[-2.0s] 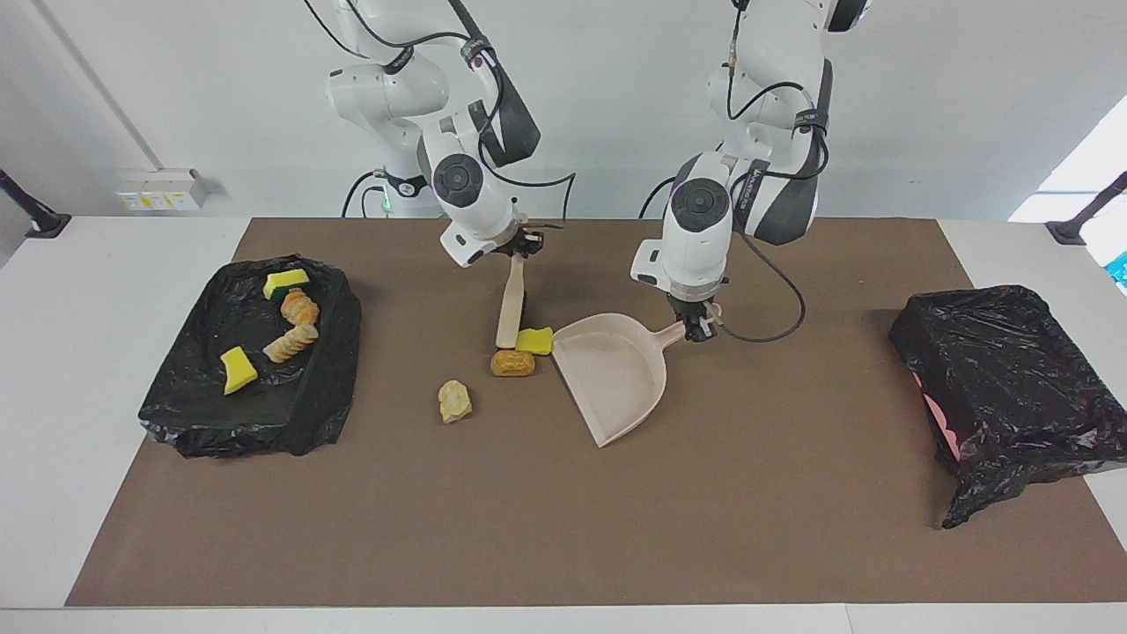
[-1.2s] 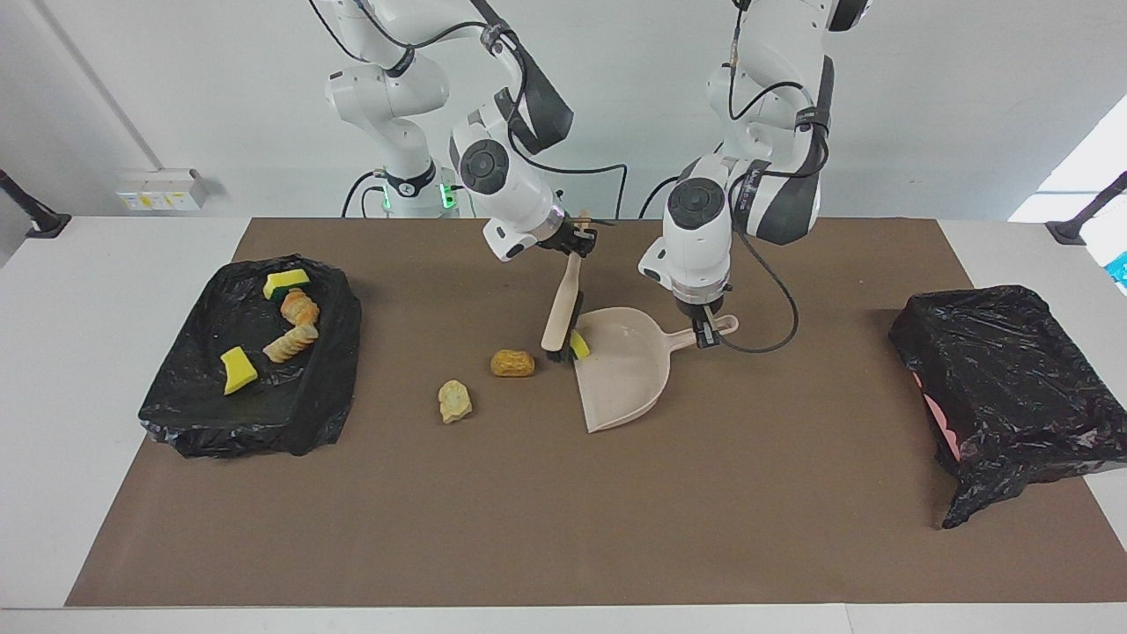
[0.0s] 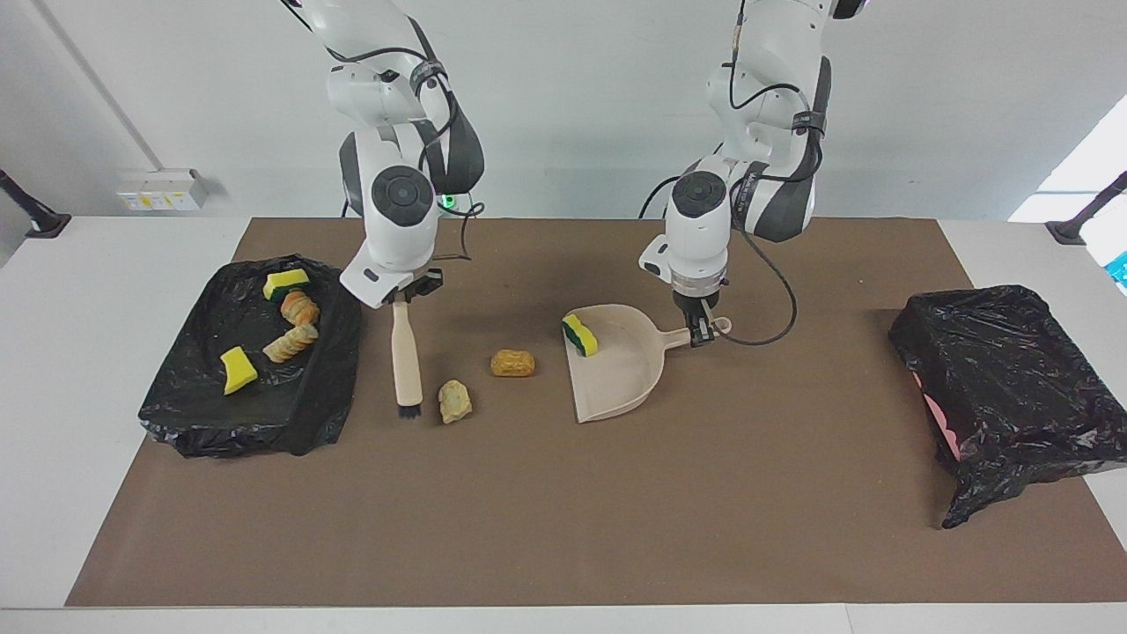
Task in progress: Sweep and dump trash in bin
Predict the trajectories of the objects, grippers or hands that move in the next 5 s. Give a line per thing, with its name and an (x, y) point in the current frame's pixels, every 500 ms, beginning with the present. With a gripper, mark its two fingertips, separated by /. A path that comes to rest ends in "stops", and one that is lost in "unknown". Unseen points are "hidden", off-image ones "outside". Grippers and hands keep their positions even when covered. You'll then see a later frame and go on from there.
beige hand brush: (405, 356) (457, 355) (526, 340) (571, 321) (557, 290) (553, 256) stops
beige dustpan: (622, 359) (622, 362) (622, 363) (622, 363) (635, 368) (680, 378) (755, 375) (865, 358) (972, 343) (1053, 340) (1093, 343)
yellow and green sponge: (579, 335) (578, 338) (608, 339) (630, 339) (643, 345) (687, 353) (762, 347) (871, 332) (979, 318) (1055, 315) (1065, 333)
golden brown bread roll: (512, 363) (520, 358) (580, 362) (632, 369) (650, 376) (701, 387) (781, 386) (891, 370) (1004, 355) (1084, 354) (1060, 395)
pale pastry piece: (454, 402) (493, 388) (555, 374) (602, 364) (626, 366) (673, 376) (749, 374) (859, 357) (968, 342) (1039, 340) (1002, 359)
robot's left gripper: (692, 332)/(697, 345) (690, 331)/(695, 343) (689, 328)/(695, 341) (689, 327)/(696, 340) (706, 336)/(712, 349) (759, 345)/(767, 359) (844, 336)/(855, 352) (965, 327)/(976, 342) (1076, 302)/(1090, 317) outside outside
robot's right gripper: (394, 299)/(409, 298) (416, 313)/(430, 311) (511, 292)/(524, 290) (566, 270)/(579, 268) (555, 240)/(568, 240) (553, 210)/(565, 210) (549, 218)/(561, 219) (553, 220)/(564, 221) (547, 222)/(569, 222) (532, 222)/(575, 224) (490, 231)/(538, 234)

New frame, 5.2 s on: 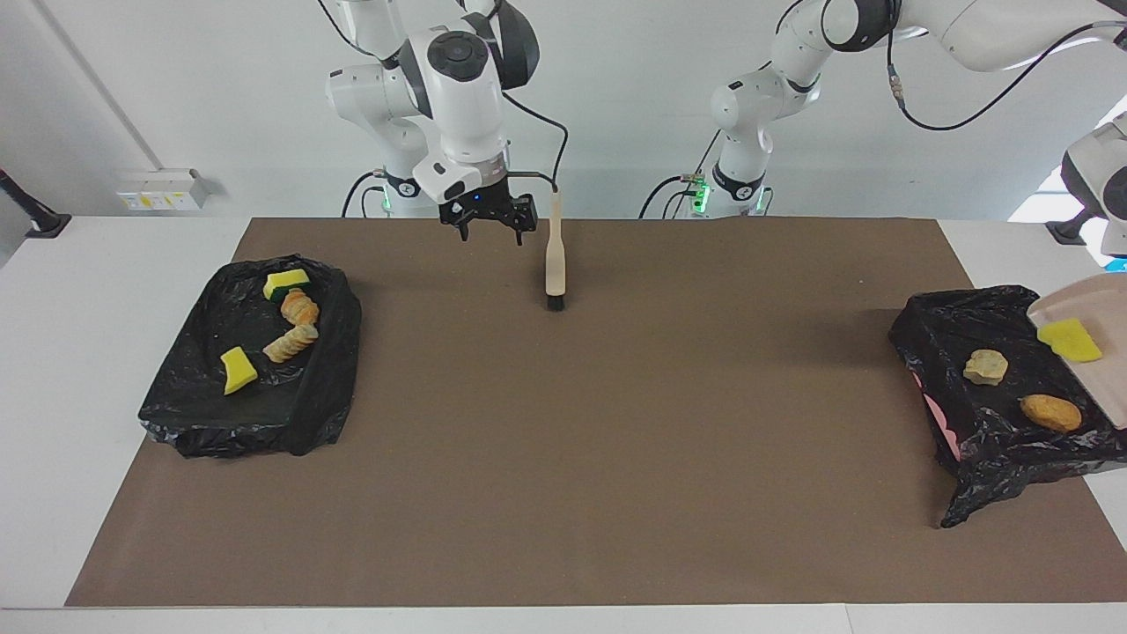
beige dustpan: (1109, 343) (1116, 328) (1063, 340) (1001, 359) (931, 388) (862, 417) (719, 434) (610, 408) (576, 410) stops
yellow and green sponge: (1069, 340) (1060, 364) hidden hidden hidden (1046, 352) stops
robot's left gripper: outside outside outside (1076, 271)/(1098, 283) (972, 296)/(993, 303) (847, 326)/(866, 328) (699, 349)/(716, 350) (599, 321)/(614, 322) (561, 338)/(586, 337) (620, 353)/(672, 348) (725, 374)/(780, 371)
robot's right gripper: (465, 239)/(515, 243) (398, 252)/(453, 255) (327, 245)/(385, 246) (284, 243)/(343, 244) (273, 244)/(333, 246) (266, 216)/(329, 215) stops

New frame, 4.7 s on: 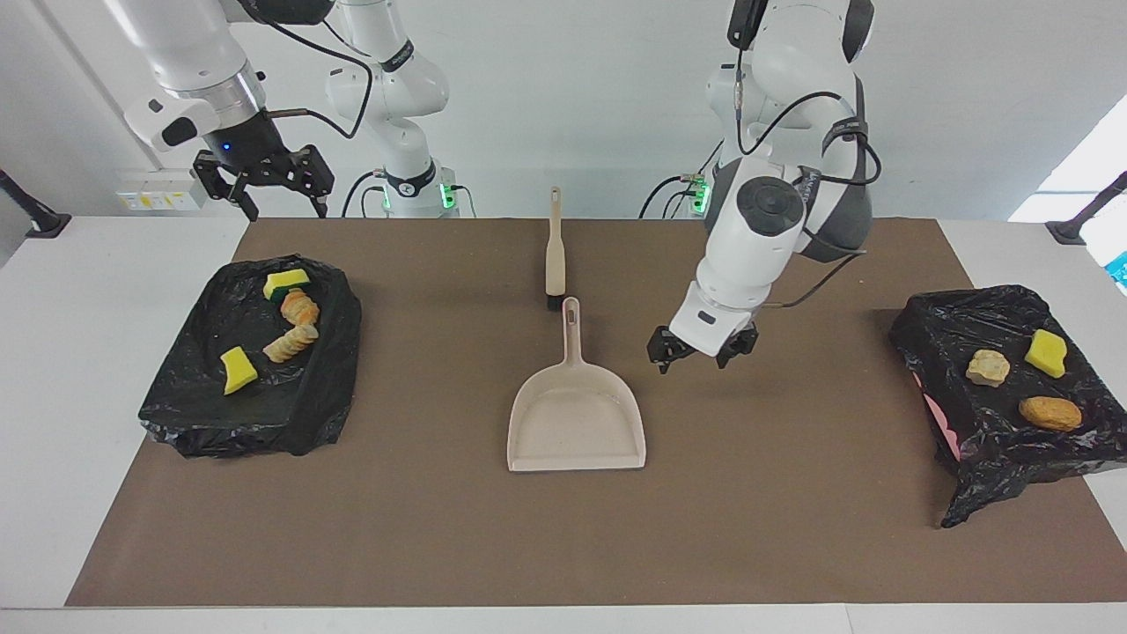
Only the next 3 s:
robot's left gripper: (666, 369)/(719, 364) (773, 361)/(830, 361) (843, 292)/(903, 297) (852, 246)/(914, 251) (850, 244)/(912, 248) (855, 237)/(918, 241) (855, 237)/(918, 241)

